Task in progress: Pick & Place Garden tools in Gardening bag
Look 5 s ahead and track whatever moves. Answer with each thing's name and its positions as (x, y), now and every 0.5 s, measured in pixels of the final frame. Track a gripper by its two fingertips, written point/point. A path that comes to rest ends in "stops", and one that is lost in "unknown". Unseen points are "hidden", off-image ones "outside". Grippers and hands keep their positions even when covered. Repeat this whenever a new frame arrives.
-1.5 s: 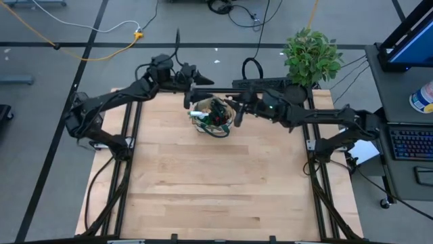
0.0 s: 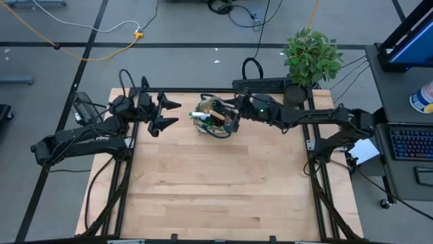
robot's left gripper: (181, 105)/(178, 118) (183, 115)/(179, 129) (172, 120)/(169, 135) (169, 128)/(167, 143) (163, 132)/(161, 147) (163, 134)/(160, 150) (164, 131)/(163, 146) stops
robot's right gripper: (220, 108)/(223, 102) (242, 103)/(242, 103) (257, 108)/(257, 108) (269, 111)/(269, 111) (270, 128)/(270, 128) (270, 131)/(270, 131) (269, 135)/(269, 135) stops

